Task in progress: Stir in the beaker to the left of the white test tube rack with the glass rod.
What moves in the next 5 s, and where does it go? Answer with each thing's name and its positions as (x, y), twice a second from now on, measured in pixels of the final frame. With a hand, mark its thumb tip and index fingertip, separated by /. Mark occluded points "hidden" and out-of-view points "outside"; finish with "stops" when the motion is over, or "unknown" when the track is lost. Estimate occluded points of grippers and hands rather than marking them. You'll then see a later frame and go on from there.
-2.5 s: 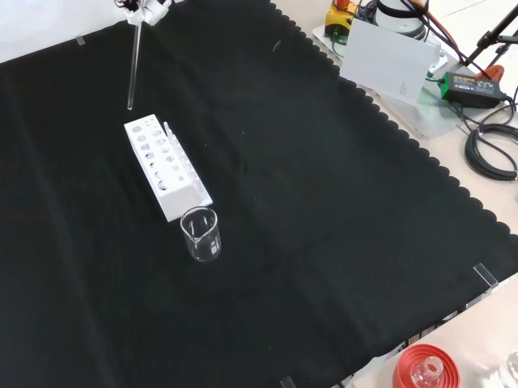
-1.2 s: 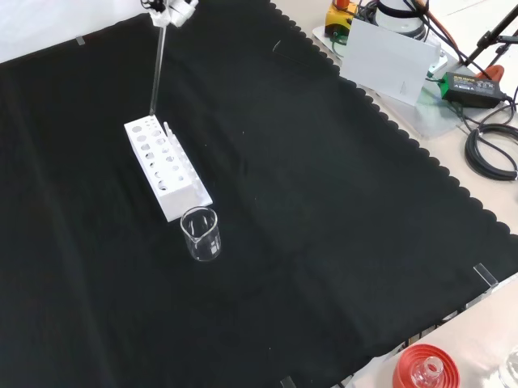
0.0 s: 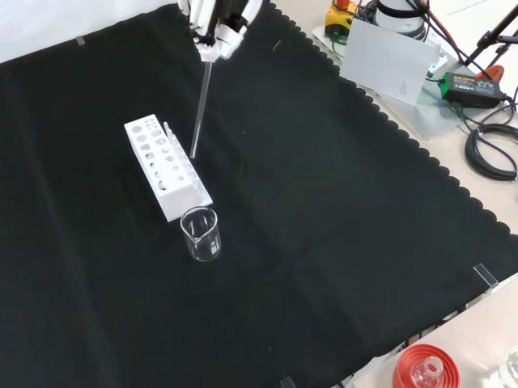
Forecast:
glass stirring rod: (203, 100) (215, 116) (223, 130) (218, 136) (212, 132) (210, 140) (206, 152) (206, 156) (208, 158) (204, 167) (199, 176)
white five-fingered robot hand: (210, 55)/(206, 43) (222, 72)/(218, 60) (230, 88)/(226, 77) (224, 94)/(220, 83) (218, 88)/(214, 77) (216, 101)/(212, 91) (212, 118)/(207, 108) (212, 117)/(207, 108) (213, 118)/(208, 108) (207, 129)/(202, 120) (201, 140)/(196, 132)

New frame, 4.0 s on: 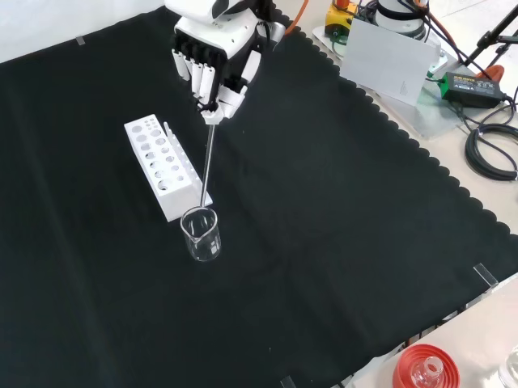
glass stirring rod: (208, 158) (204, 167) (199, 176) (196, 184) (194, 184) (198, 197) (202, 211) (197, 210) (196, 197) (202, 194) (211, 203)
white five-fingered robot hand: (213, 118)/(208, 108) (207, 129)/(202, 120) (201, 140)/(196, 132) (196, 149)/(192, 142) (195, 150)/(190, 142) (199, 165)/(194, 159) (202, 181)/(197, 176) (197, 180)/(192, 175) (195, 165)/(189, 159) (202, 162)/(197, 156) (212, 173)/(207, 167)

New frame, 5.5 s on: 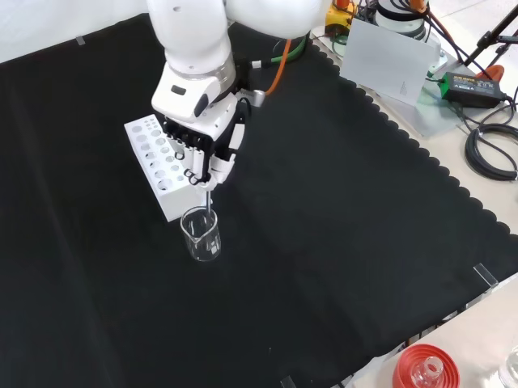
glass stirring rod: (208, 213) (193, 217) (190, 210) (195, 207) (210, 207) (213, 210) (211, 206) (209, 203) (211, 202) (212, 200) (214, 198)
white five-fingered robot hand: (209, 185)/(203, 179) (193, 188)/(188, 183) (189, 179)/(183, 175) (195, 176)/(190, 171) (210, 177)/(205, 172) (216, 181)/(211, 175) (214, 177)/(209, 171) (212, 173)/(208, 167) (214, 171)/(210, 164) (215, 168)/(210, 162) (218, 167)/(214, 160)

